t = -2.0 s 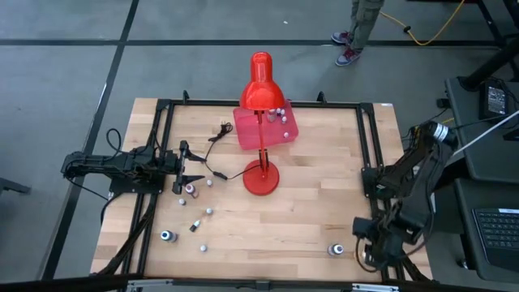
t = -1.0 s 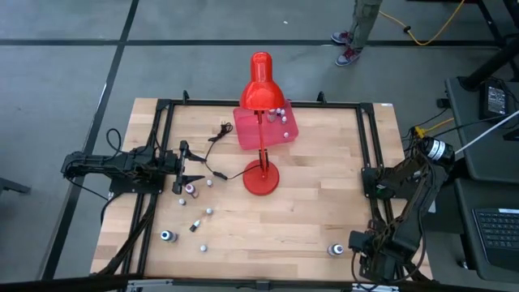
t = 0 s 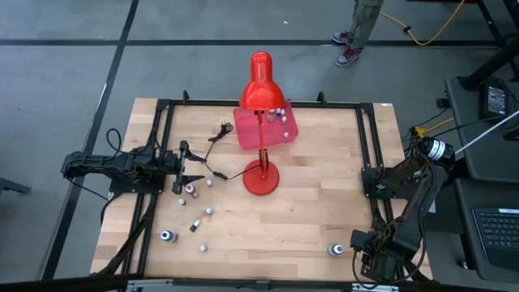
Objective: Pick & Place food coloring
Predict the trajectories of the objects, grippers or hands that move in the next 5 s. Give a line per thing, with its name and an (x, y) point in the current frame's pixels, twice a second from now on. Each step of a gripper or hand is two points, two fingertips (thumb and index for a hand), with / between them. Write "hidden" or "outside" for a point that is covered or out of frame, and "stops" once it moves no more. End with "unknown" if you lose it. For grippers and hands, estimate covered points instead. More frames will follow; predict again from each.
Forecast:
orange food coloring bottle: hidden hidden hidden hidden hidden hidden hidden hidden (289, 104) hidden (277, 119)
robot's right gripper: (366, 257)/(369, 248) (365, 261)/(369, 249) (370, 260)/(373, 249) (369, 258)/(370, 251) (362, 244)/(364, 238) (346, 199)/(349, 194) (321, 147)/(325, 142) (315, 115)/(319, 111) (298, 105)/(301, 101) (287, 111)/(290, 106) (282, 119)/(284, 115)

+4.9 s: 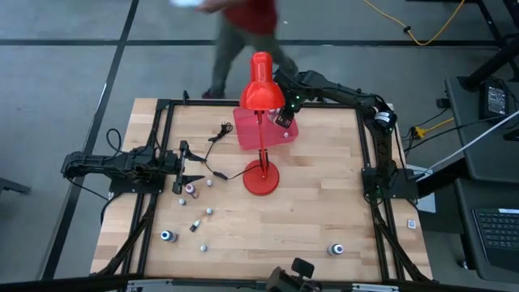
robot's right gripper: (283, 118)/(285, 114) (280, 123)/(282, 119) (279, 123)/(282, 117) (278, 117)/(281, 111) (295, 107)/(304, 98) (315, 146)/(323, 137) (337, 196)/(338, 183) (355, 245)/(350, 229) (344, 259)/(339, 243) (340, 255)/(335, 239) (339, 253)/(337, 245)

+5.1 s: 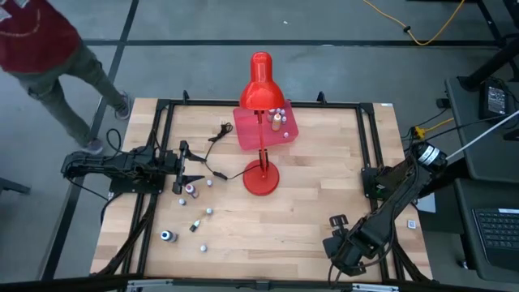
purple food coloring bottle: hidden hidden hidden (299, 121) (292, 119) (287, 120) stops
robot's right gripper: (340, 253)/(337, 245) (328, 227)/(327, 219) (307, 162)/(309, 155) (298, 123)/(301, 118) (291, 123)/(293, 118) (287, 125)/(290, 119) (287, 128)/(290, 121) (281, 118)/(287, 106) (288, 100)/(298, 92) (295, 130)/(301, 123) (313, 131)/(318, 121)

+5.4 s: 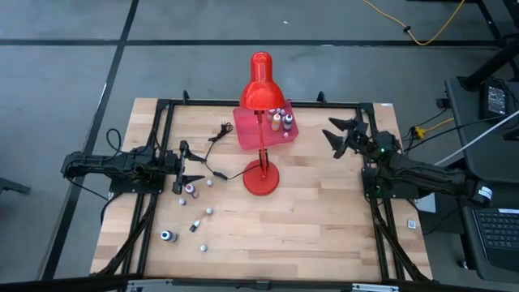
robot's left gripper: (207, 162)/(205, 177) (207, 162)/(205, 177) (207, 162)/(205, 177) (207, 162)/(205, 177) (207, 161)/(205, 177) (207, 161)/(205, 176) (204, 153)/(203, 167) (196, 131)/(203, 143) (206, 127)/(217, 135) (202, 136)/(215, 143) (198, 144)/(210, 152)
robot's right gripper: (323, 129)/(328, 119) (326, 128)/(334, 120) (326, 136)/(334, 129) stops

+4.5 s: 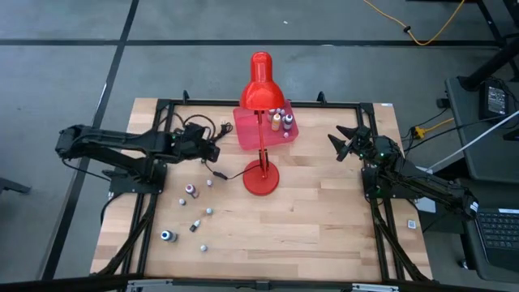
robot's left gripper: (202, 136)/(215, 143) (198, 144)/(210, 152) (200, 142)/(211, 152) (203, 145)/(215, 154) (203, 146)/(216, 154) (201, 145)/(214, 153) (193, 151)/(206, 158) (193, 152)/(206, 160) (196, 154)/(207, 163) stops

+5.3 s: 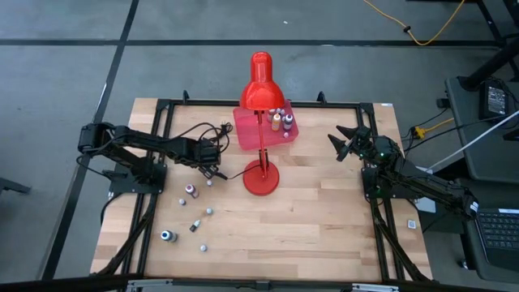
human hand: outside outside outside outside (182, 290)/(187, 282) (206, 290)/(203, 282) (219, 290)/(215, 280) (223, 290)/(220, 279) (221, 290)/(217, 282) outside outside
robot's left gripper: (200, 157)/(206, 163) (202, 158)/(204, 160) (205, 149)/(208, 151) (213, 115)/(214, 117) (231, 112)/(231, 115) (240, 113)/(240, 115) (243, 118)/(243, 120) (243, 120)/(244, 123) (242, 117)/(244, 124) (234, 104)/(239, 113) (208, 124)/(216, 132)

